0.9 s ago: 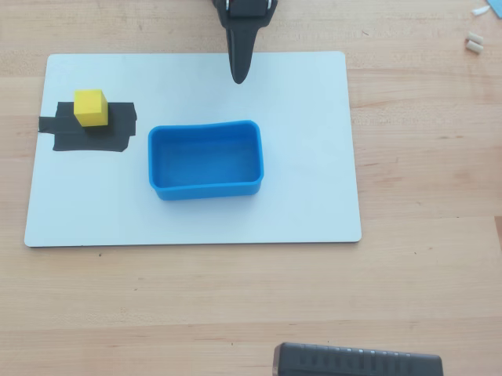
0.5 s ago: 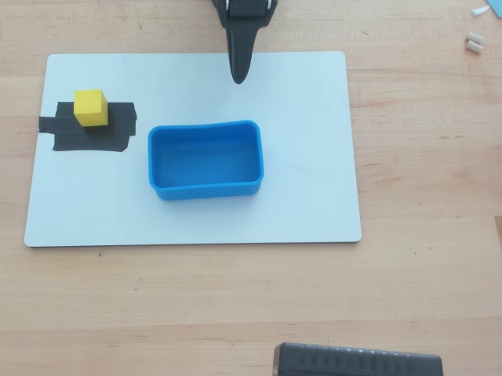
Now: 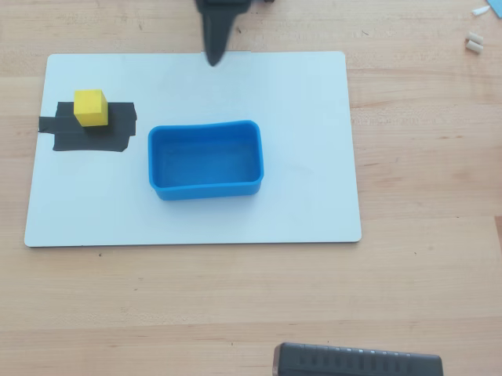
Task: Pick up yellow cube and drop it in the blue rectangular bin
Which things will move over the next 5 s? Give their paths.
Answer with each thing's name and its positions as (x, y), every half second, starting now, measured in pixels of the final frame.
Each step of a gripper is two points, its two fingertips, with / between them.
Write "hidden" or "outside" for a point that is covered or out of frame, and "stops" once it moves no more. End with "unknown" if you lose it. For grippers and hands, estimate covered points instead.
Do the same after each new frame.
yellow cube: (91, 107) (91, 107) (91, 107) (91, 107) (91, 107) (91, 107) (107, 88) (147, 72) (190, 93) (214, 139) (214, 168)
gripper: (211, 63)/(211, 63) (143, 58)/(143, 58) (101, 77)/(101, 77) (92, 86)/(92, 88) (89, 83)/(86, 116) (94, 91)/(90, 127) (105, 87)/(104, 108) (150, 51)/(152, 74) (194, 85)/(196, 106) (215, 133)/(219, 154) (216, 131)/(221, 159)

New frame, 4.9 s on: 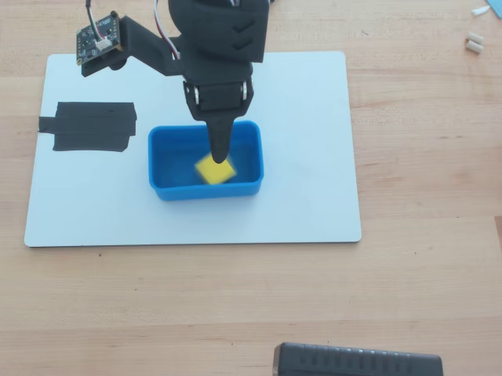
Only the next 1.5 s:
gripper: (216, 132)/(221, 159) (219, 88)/(219, 93) (231, 72)/(231, 72) (236, 82)/(236, 82)

